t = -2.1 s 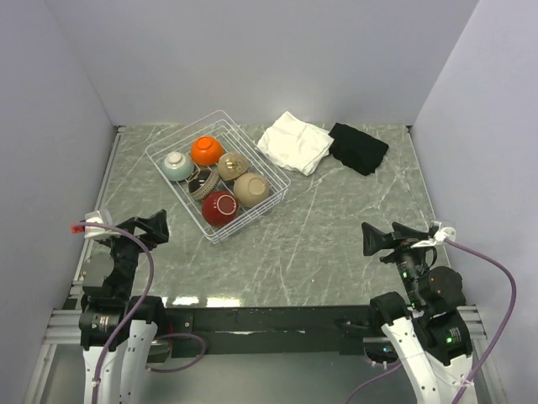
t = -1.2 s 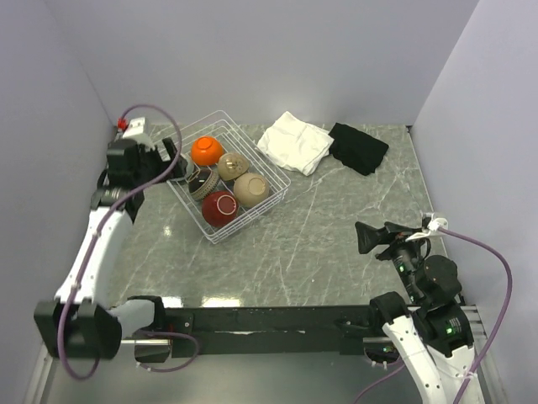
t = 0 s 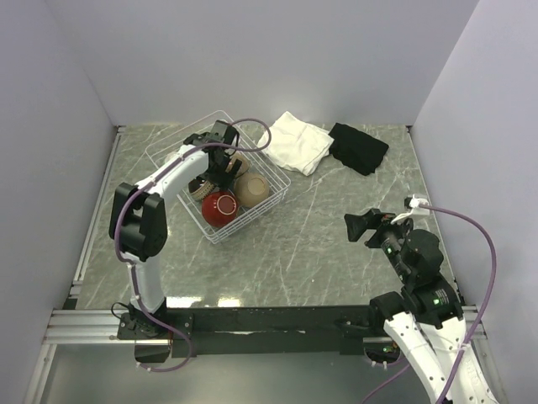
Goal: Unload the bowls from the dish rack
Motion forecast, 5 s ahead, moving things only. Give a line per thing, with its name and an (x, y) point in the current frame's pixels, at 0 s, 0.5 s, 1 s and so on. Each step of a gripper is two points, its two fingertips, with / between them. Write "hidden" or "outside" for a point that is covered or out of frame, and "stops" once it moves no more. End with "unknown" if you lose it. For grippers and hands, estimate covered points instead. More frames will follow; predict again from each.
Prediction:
dark patterned bowl with tan interior: (203, 183) (203, 183) (202, 184) (201, 184) (198, 183) (190, 175) (188, 164) (201, 156) (220, 159) (239, 162) (257, 177)
robot's left gripper: (196, 176)/(220, 188) (197, 173)/(220, 186) (196, 172)/(218, 184) (197, 174)/(217, 185) (196, 174)/(214, 184) (184, 164)/(205, 171) (177, 153)/(199, 154) (189, 146)/(210, 143) (207, 156)/(225, 150) (224, 161)/(237, 153) (243, 176)/(254, 168)
robot's right gripper: (346, 214)/(373, 216) (342, 213)/(369, 215) (342, 212)/(369, 213) (342, 211)/(369, 213) (340, 212)/(366, 213) (331, 211)/(356, 208) (321, 209)/(343, 204) (307, 205)/(325, 201) (295, 195)/(309, 195) (277, 177)/(290, 184) (258, 179)/(267, 186)

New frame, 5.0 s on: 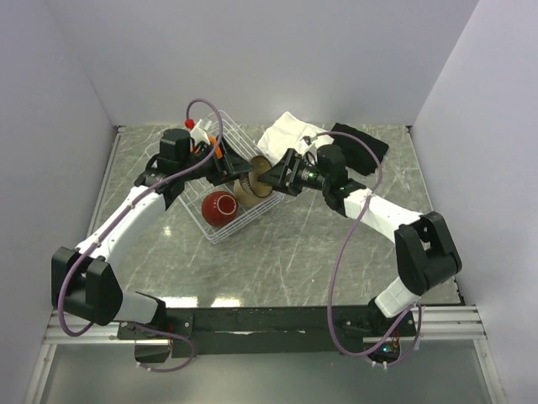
dark patterned bowl with tan interior: (256, 177) (265, 183) (295, 195) (355, 199) (369, 197) stops
robot's left gripper: (242, 175)/(254, 167) (247, 180)/(258, 172) (227, 179)/(249, 175) (180, 187)/(210, 187) (175, 195)/(206, 198) (178, 194)/(208, 196) (193, 171)/(222, 181) (210, 161)/(231, 180) (220, 158)/(234, 182) (225, 155)/(238, 178) (226, 155)/(239, 176)
robot's right gripper: (259, 178)/(268, 185) (265, 189)/(266, 190) (303, 200)/(304, 201) (363, 212)/(364, 213) (377, 211)/(379, 213) (373, 200)/(384, 215) (372, 178)/(389, 199) (350, 187)/(372, 200) (342, 193)/(365, 203) (338, 194)/(360, 204) (336, 194)/(358, 204)

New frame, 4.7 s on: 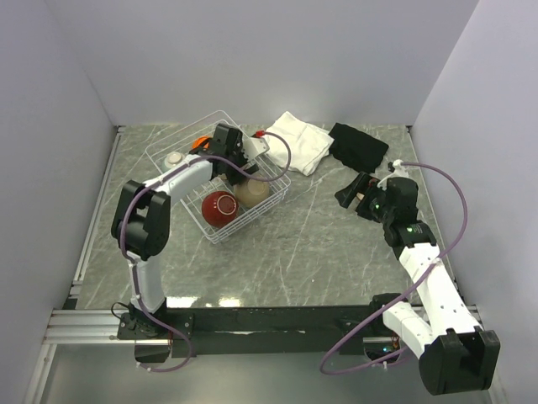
tan bowl with black interior: (233, 166) (230, 166) (226, 164) (221, 162) (210, 156) (201, 139) (230, 146) (258, 159) (271, 171) (294, 175) (341, 177)
robot's left gripper: (227, 153)/(240, 176) (226, 155)/(239, 174) (225, 155)/(237, 171) (218, 154)/(232, 167) (204, 145)/(222, 155) (191, 129)/(212, 131) (220, 144)/(235, 139) (244, 159)/(254, 154) (255, 167)/(265, 163) (237, 168)/(257, 167) (178, 181)/(208, 181)
robot's right gripper: (337, 194)/(359, 204) (336, 194)/(358, 204) (336, 194)/(358, 204) (336, 194)/(357, 204) (331, 193)/(352, 201) (309, 185)/(329, 190) (287, 172)/(303, 177) (275, 164)/(287, 170) (275, 174)/(275, 174) (290, 186)/(291, 186) (357, 186)/(358, 186)

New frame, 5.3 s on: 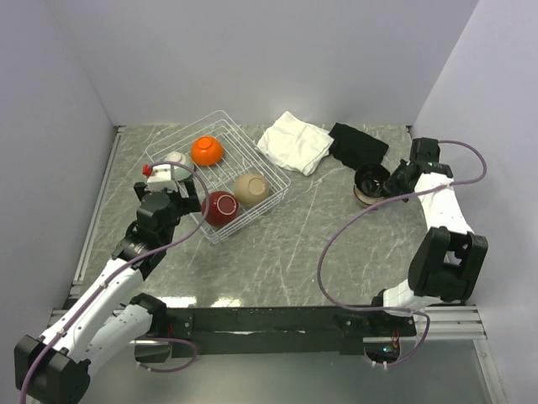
robot's left gripper: (163, 190)/(194, 188) (158, 186)/(190, 183) (158, 186)/(190, 183) (159, 185)/(191, 183) (159, 185)/(191, 182) (161, 184)/(194, 183) (183, 188)/(212, 190) (204, 179)/(229, 183) (205, 189)/(227, 190) (206, 192)/(228, 192) (208, 201)/(229, 200)
robot's right gripper: (383, 193)/(384, 195) (389, 193)/(390, 194) (380, 197)/(383, 200) (385, 194)/(392, 199) (386, 200)/(387, 201) (384, 199)/(384, 200) (374, 179)/(393, 195) (329, 181)/(352, 189) (317, 184)/(338, 189) (313, 186)/(333, 191) (311, 188)/(331, 193)

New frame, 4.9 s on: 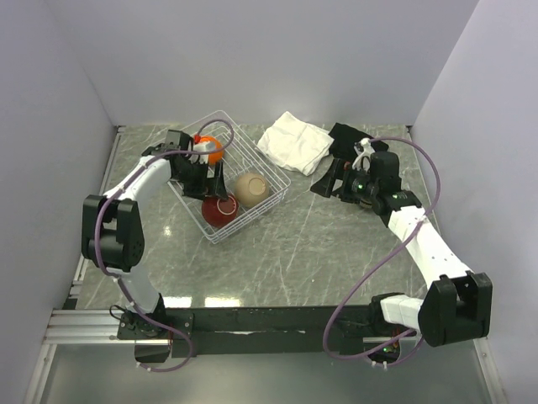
red bowl with white interior: (219, 209) (220, 209) (223, 210) (224, 211) (224, 210) (227, 200) (246, 184) (281, 202) (297, 214) (300, 216) (300, 217)
robot's left gripper: (206, 199)/(228, 199) (210, 202)/(230, 200) (212, 202)/(231, 202) (215, 203)/(233, 204) (214, 202)/(232, 203) (215, 190)/(233, 194) (231, 172)/(249, 186) (268, 188)/(280, 211) (297, 210)/(302, 231) (300, 209)/(305, 228) (300, 214)/(303, 232)
robot's right gripper: (312, 188)/(332, 192) (310, 189)/(330, 194) (309, 189)/(329, 193) (308, 190)/(328, 194) (309, 190)/(329, 193) (310, 189)/(330, 193) (319, 185)/(341, 190) (331, 183)/(356, 192) (331, 186)/(357, 195) (316, 194)/(342, 202) (309, 210)/(330, 212)

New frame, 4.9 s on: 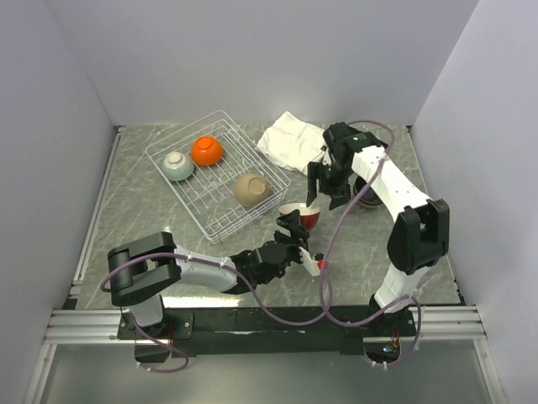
red bowl with white interior: (299, 216) (300, 221) (302, 224) (318, 212) (330, 201) (325, 192) (322, 195) stops
robot's left gripper: (300, 212)/(303, 231) (301, 217)/(303, 235) (305, 221)/(306, 240) (298, 216)/(306, 242) (289, 204)/(305, 233) (260, 186)/(281, 201) (239, 186)/(261, 192) (229, 186)/(252, 189) (226, 183)/(249, 183) (226, 176)/(249, 175) (232, 186)/(253, 185)
robot's right gripper: (308, 206)/(330, 209) (310, 221)/(325, 222) (317, 227)/(318, 227) (336, 214)/(338, 214) (348, 206)/(350, 207) (340, 196)/(342, 197) (335, 202)/(337, 203) (329, 200)/(343, 206) (331, 178)/(356, 189) (342, 172)/(368, 182) (341, 182)/(367, 191)

